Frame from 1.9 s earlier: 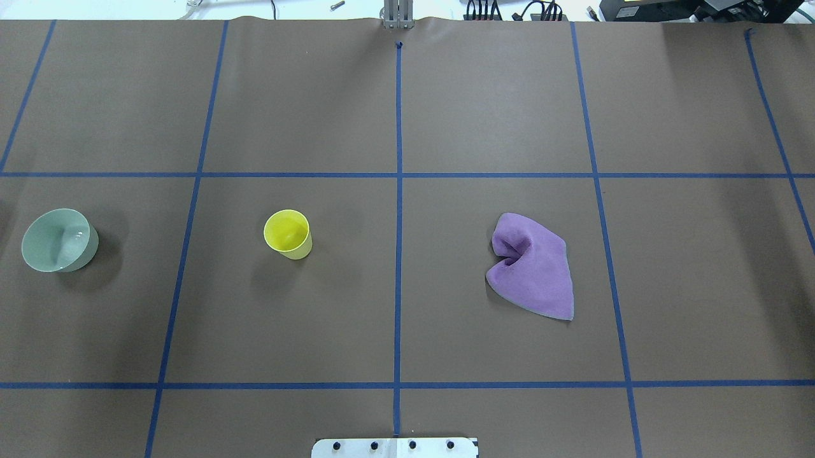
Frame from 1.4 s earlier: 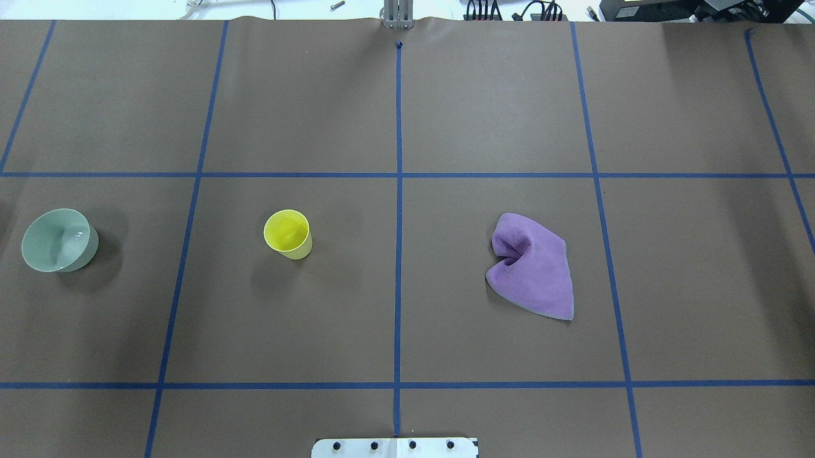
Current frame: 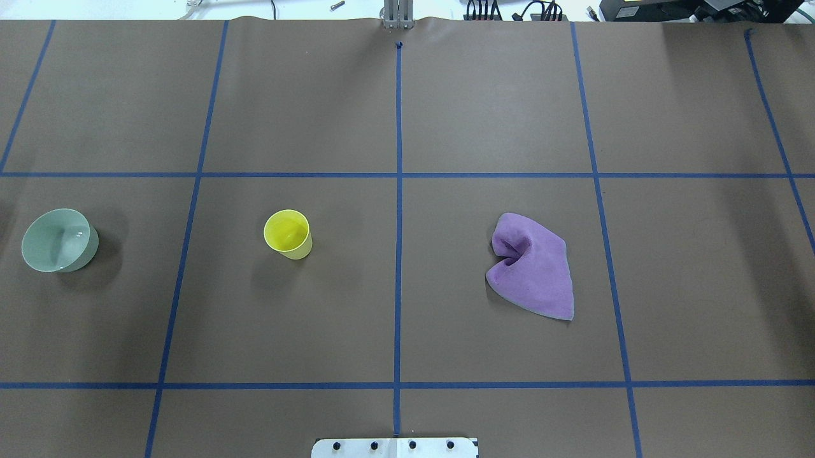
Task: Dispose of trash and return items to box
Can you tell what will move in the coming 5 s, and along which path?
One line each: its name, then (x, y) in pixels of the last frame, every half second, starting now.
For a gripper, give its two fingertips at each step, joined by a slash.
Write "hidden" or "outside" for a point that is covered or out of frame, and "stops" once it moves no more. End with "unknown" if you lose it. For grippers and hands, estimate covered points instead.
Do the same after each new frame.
yellow cup: (288, 234) (288, 234) (288, 234) (288, 234) (288, 234) (288, 234) (288, 234) (259, 222) (198, 197) (138, 172) (41, 150)
robot's left gripper: outside outside outside (107, 163)/(155, 145) (207, 217)/(254, 203) (242, 244)/(288, 232) (249, 247)/(290, 236) (273, 246)/(282, 243) (270, 222)/(271, 222) (162, 173)/(163, 173) (25, 157)/(27, 157)
robot's right gripper: outside outside outside outside outside outside outside outside outside outside (759, 165)/(805, 163)

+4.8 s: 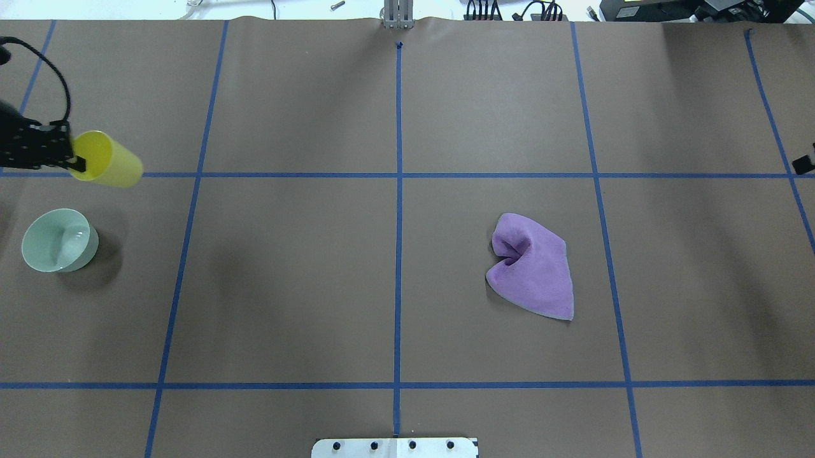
purple cloth: (532, 266) (532, 266) (532, 266) (532, 266) (532, 266) (532, 266) (532, 266) (532, 266) (532, 266) (527, 265) (542, 235)
robot's left gripper: (94, 167)/(95, 167) outside outside outside outside outside outside outside outside outside outside
robot's right gripper: (803, 170)/outside (716, 163)/(763, 159) (637, 166)/(686, 166) (594, 181)/(644, 181) (570, 203)/(619, 201) (557, 217)/(607, 214) (546, 227)/(594, 223) (530, 244)/(577, 239) (520, 263)/(564, 256) (524, 264)/(535, 262) (537, 228)/(539, 227)

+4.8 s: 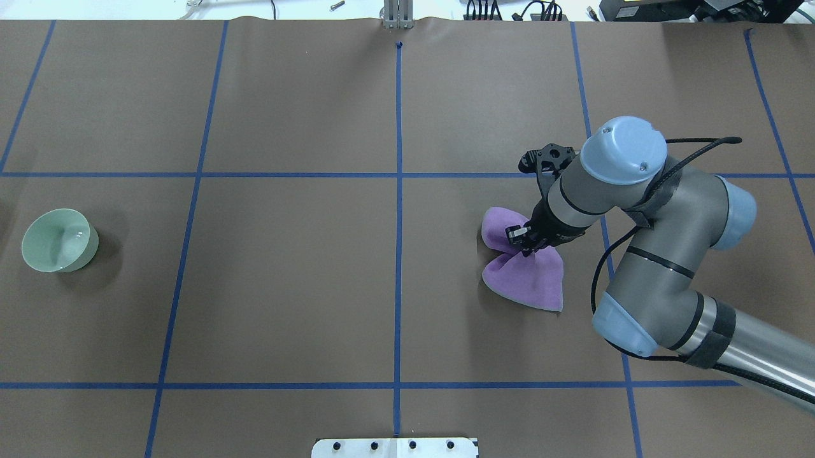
purple cloth: (523, 260) (561, 210) (603, 163) (688, 136) (751, 148) (806, 159) hidden hidden hidden hidden hidden
pale green bowl: (60, 240) (60, 240) (60, 240) (60, 240) (64, 240) (69, 237) (84, 219) (77, 181) hidden hidden hidden
robot's left gripper: outside outside outside/(24, 205) outside/(46, 223) (25, 236)/(65, 232) (53, 235)/(63, 233) (67, 226)/(68, 226) (59, 191)/(60, 191) (25, 160)/(27, 160) outside outside
robot's right gripper: (528, 249)/(530, 249) (553, 205)/(555, 205) (619, 146)/(621, 146) (715, 119)/(717, 120) (800, 131)/(803, 131) outside outside outside outside outside outside

